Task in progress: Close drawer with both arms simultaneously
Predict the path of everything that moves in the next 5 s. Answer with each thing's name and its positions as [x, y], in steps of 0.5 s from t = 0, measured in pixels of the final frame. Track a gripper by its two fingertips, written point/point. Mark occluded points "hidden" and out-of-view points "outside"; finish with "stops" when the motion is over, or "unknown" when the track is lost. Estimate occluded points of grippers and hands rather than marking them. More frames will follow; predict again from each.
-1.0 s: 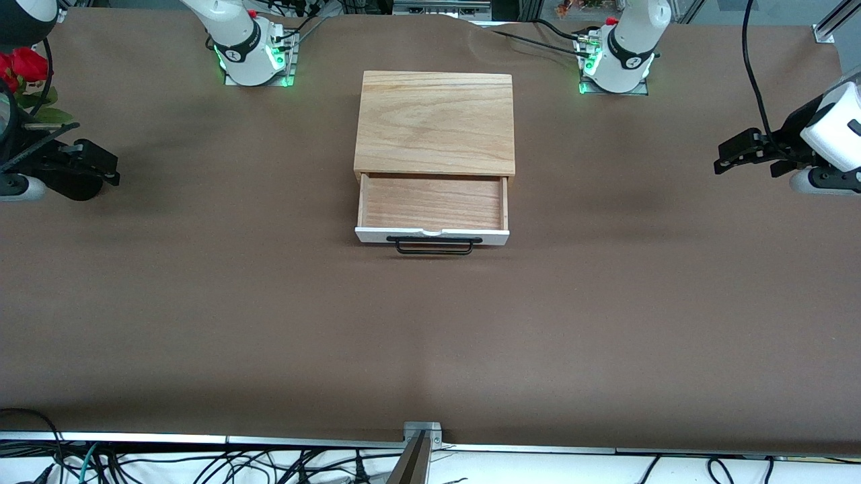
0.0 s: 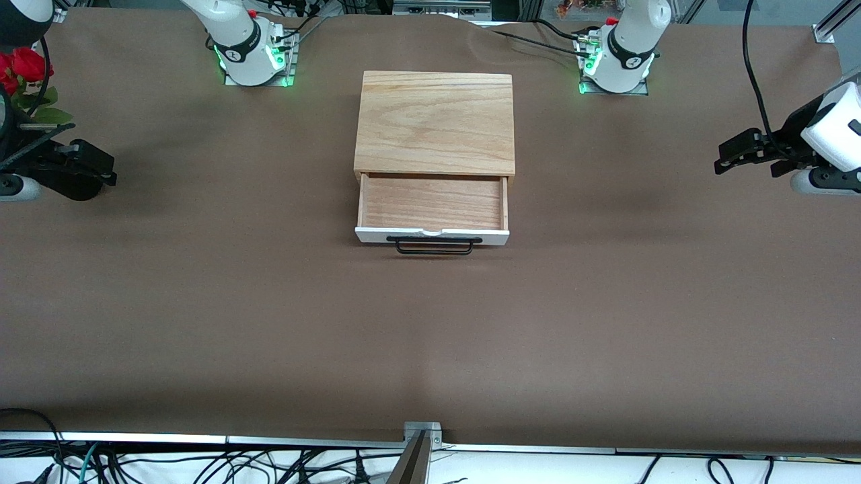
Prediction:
robot's left gripper: [717, 169]/[770, 171] [718, 169]/[770, 171] [718, 169]/[771, 171] [719, 169]/[772, 171] [720, 169]/[772, 171] [720, 169]/[772, 171] [720, 169]/[772, 171] [702, 183]/[752, 186] [676, 206]/[721, 209] [597, 209]/[637, 211] [520, 253]/[554, 253]
robot's right gripper: [56, 183]/[113, 182] [56, 183]/[113, 182] [56, 183]/[113, 182] [57, 184]/[113, 183] [56, 184]/[113, 183] [56, 184]/[113, 183] [66, 188]/[122, 186] [157, 225]/[202, 218] [256, 267]/[295, 257] [325, 280]/[363, 272] [356, 268]/[392, 261]

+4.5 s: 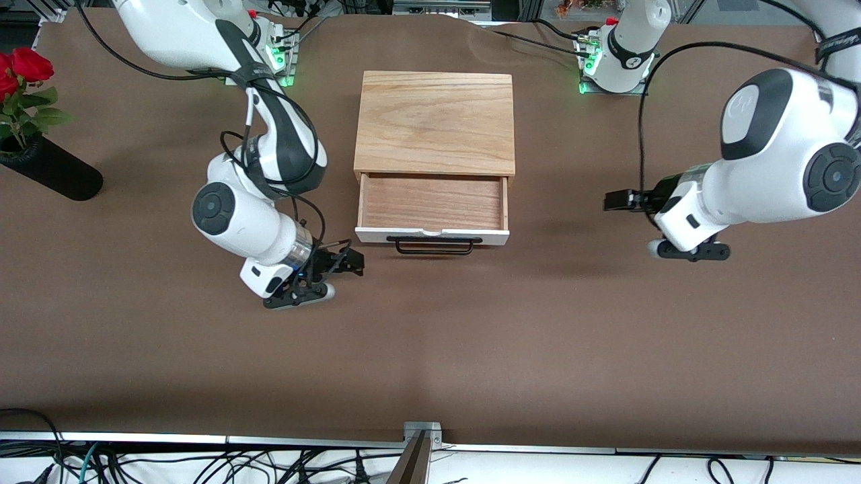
wooden drawer with white front: [432, 202] [432, 202] [432, 202] [432, 200] [433, 192] [434, 171] [435, 156] stops
robot's left gripper: [603, 206]/[645, 208] [525, 250]/[559, 251] [496, 265]/[529, 265] [466, 254]/[499, 256] [454, 236]/[487, 239] [455, 212]/[488, 215] [459, 195]/[493, 200] [465, 187]/[499, 192] [496, 209]/[533, 216] [564, 204]/[612, 212] [699, 160]/[759, 160]
robot's right gripper: [323, 281]/[360, 273] [355, 269]/[391, 263] [365, 250]/[400, 243] [365, 243]/[401, 236] [366, 237]/[401, 229] [370, 215]/[405, 206] [366, 195]/[401, 185] [363, 188]/[398, 178] [343, 224]/[379, 215] [274, 263]/[315, 254] [144, 263]/[193, 262]

